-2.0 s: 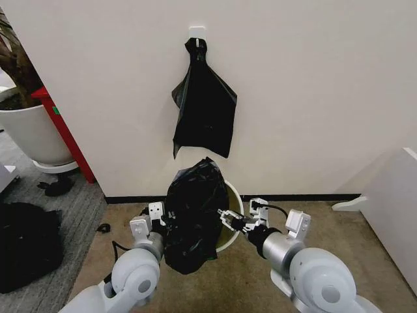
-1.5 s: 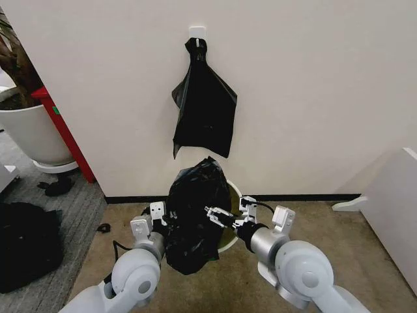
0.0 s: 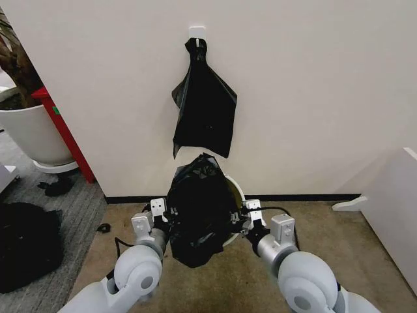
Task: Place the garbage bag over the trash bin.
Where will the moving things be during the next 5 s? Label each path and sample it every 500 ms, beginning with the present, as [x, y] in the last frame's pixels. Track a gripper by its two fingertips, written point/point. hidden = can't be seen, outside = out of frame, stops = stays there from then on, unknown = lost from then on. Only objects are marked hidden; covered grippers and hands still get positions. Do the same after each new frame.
black garbage bag: [201, 210] [209, 209] [212, 208] [213, 210] [210, 213] [209, 212] [205, 208] [204, 207] [204, 213] [207, 216] [208, 217]
white round trash bin: [206, 210] [206, 209] [206, 209] [206, 210] [206, 212] [205, 211] [199, 207] [198, 207] [198, 211] [201, 215] [202, 216]
robot's left gripper: [174, 203]/[174, 203] [174, 201]/[174, 201] [174, 202]/[174, 202] [173, 203]/[173, 203] [174, 204]/[174, 204] [174, 204]/[174, 204] [167, 203]/[167, 202] stops
robot's right gripper: [228, 205]/[228, 205] [246, 205]/[246, 205] [251, 202]/[251, 202] [257, 206]/[257, 206] [245, 209]/[245, 209] [246, 208]/[244, 209] [265, 195]/[254, 200] [262, 173]/[243, 184] [236, 185]/[222, 195] [227, 190]/[218, 197] [225, 194]/[224, 194]

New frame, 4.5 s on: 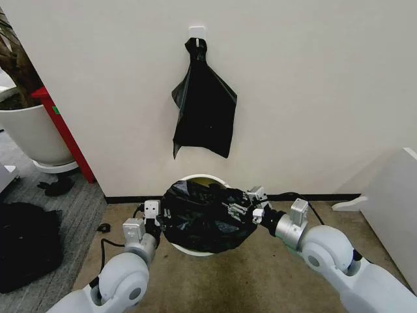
black garbage bag: [207, 216] [208, 217] [214, 216] [217, 218] [213, 211] [204, 202] [200, 197] [201, 195] stops
white round trash bin: [201, 215] [202, 216] [207, 220] [212, 221] [210, 216] [203, 209] [199, 203] [201, 201] [203, 201] stops
robot's left gripper: [168, 201]/[168, 201] [168, 201]/[168, 201] [172, 203]/[173, 203] [179, 203]/[179, 203] [177, 199]/[177, 199] [170, 200]/[171, 200] [165, 196]/[165, 196] [166, 192]/[166, 192] [168, 191]/[168, 191] stops
robot's right gripper: [227, 190]/[218, 197] [225, 194]/[224, 194] [234, 177]/[234, 177] [239, 183]/[239, 183] [248, 184]/[244, 187] [266, 165]/[252, 170] [264, 189]/[242, 180] [248, 211]/[229, 195] [241, 212]/[228, 201] [239, 210]/[235, 208] [239, 224]/[239, 224]

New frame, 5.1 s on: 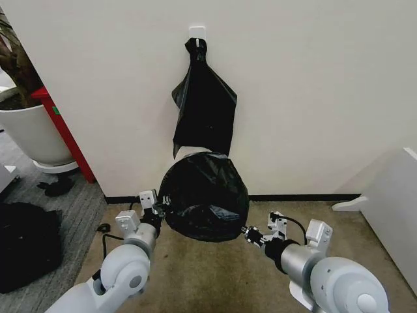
black garbage bag: [204, 196] [206, 197] [203, 193] [203, 189] [205, 187] [208, 187] [211, 188] [214, 189] [216, 188] [216, 188] [212, 187]
white round trash bin: [202, 198] [203, 198] [201, 194] [201, 191] [204, 188] [207, 188] [210, 189] [212, 190] [214, 189] [213, 187] [210, 186]
robot's left gripper: [168, 189]/[168, 189] [170, 190]/[170, 190] [169, 191]/[169, 191] [163, 184]/[163, 184] [167, 179]/[167, 179] [174, 177]/[174, 177] [177, 175]/[177, 175] [178, 178]/[179, 178] [179, 177]/[179, 177] [178, 175]/[178, 175] [175, 178]/[175, 178]
robot's right gripper: [239, 225]/[239, 225] [240, 224]/[240, 224] [247, 218]/[245, 218] [260, 220]/[248, 212] [228, 217]/[216, 197] [222, 215]/[213, 198] [223, 220]/[214, 204] [223, 219]/[217, 209] [220, 217]/[220, 217] [214, 235]/[214, 235] [219, 239]/[219, 238]

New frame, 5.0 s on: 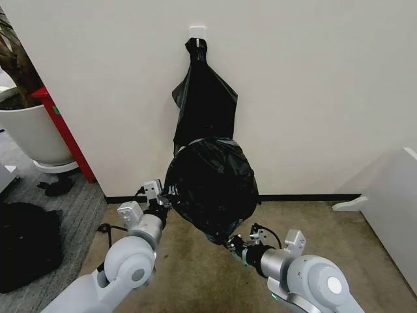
black garbage bag: [212, 187] [212, 191] [212, 192] [212, 197] [212, 204] [211, 211] [214, 219] [218, 220] [226, 223] [220, 219] [222, 221]
white round trash bin: [210, 186] [211, 190] [212, 190] [212, 196] [212, 203] [212, 210] [216, 214] [220, 213] [228, 216] [222, 214] [224, 215]
robot's left gripper: [175, 178]/[175, 178] [177, 191]/[178, 191] [180, 196]/[180, 195] [177, 195]/[177, 195] [174, 192]/[174, 192] [177, 197]/[177, 197] [187, 191]/[187, 191] [190, 190]/[190, 190] [196, 190]/[196, 190] [190, 189]/[190, 189] [193, 189]/[193, 189]
robot's right gripper: [219, 239]/[219, 238] [232, 234]/[232, 234] [242, 239]/[242, 239] [246, 238]/[243, 236] [264, 234]/[248, 227] [297, 183]/[281, 181] [276, 194]/[262, 194] [277, 198]/[261, 199] [284, 191]/[268, 191] [280, 185]/[267, 181] [272, 192]/[257, 191]

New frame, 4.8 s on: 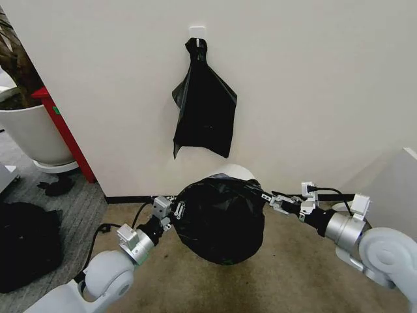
black garbage bag: [220, 218] [226, 224] [229, 228] [219, 211] [213, 198] [215, 193] [218, 191] [217, 191] [212, 192] [205, 193] [211, 197]
white round trash bin: [222, 213] [228, 217] [230, 222] [219, 207] [214, 197] [216, 192] [220, 191] [219, 190] [213, 190] [205, 193] [211, 197]
robot's left gripper: [191, 189]/[191, 189] [197, 189]/[197, 189] [198, 190]/[198, 190] [181, 191]/[181, 191] [184, 202]/[184, 202] [185, 205]/[185, 205] [189, 206]/[189, 206] [191, 206]/[191, 206] [178, 197]/[178, 197] [171, 186]/[171, 186] [178, 186]/[178, 186]
robot's right gripper: [270, 191]/[256, 190] [277, 191]/[262, 189] [281, 189]/[266, 186] [282, 183]/[268, 179] [272, 191]/[262, 179] [269, 218]/[255, 211] [271, 227]/[257, 219] [280, 234]/[265, 225] [293, 207]/[275, 202] [266, 186]/[248, 195] [223, 194]/[218, 196]

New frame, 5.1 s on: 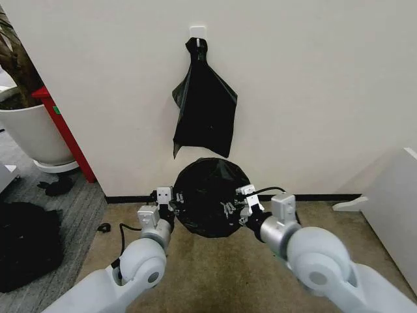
black garbage bag: [212, 198] [222, 202] [231, 205] [236, 209] [239, 211] [242, 217] [246, 221] [242, 221] [235, 211] stops
white round trash bin: [212, 198] [222, 202] [230, 205] [235, 209] [238, 211] [242, 217] [245, 221] [242, 221] [235, 211] stops
robot's left gripper: [180, 186]/[180, 186] [189, 187]/[189, 187] [195, 189]/[195, 189] [199, 191]/[199, 191] [202, 190]/[202, 190] [206, 194]/[206, 194] [208, 197]/[208, 197] [204, 198]/[204, 198] [199, 189]/[200, 189] stops
robot's right gripper: [221, 198]/[219, 198] [227, 200]/[227, 200] [229, 199]/[229, 199] [230, 198]/[230, 198] [232, 198]/[232, 198] [234, 198]/[233, 198] [235, 199]/[235, 199] [234, 199]/[234, 199] [225, 200]/[224, 200] [225, 202]/[225, 202] [229, 195]/[229, 195]

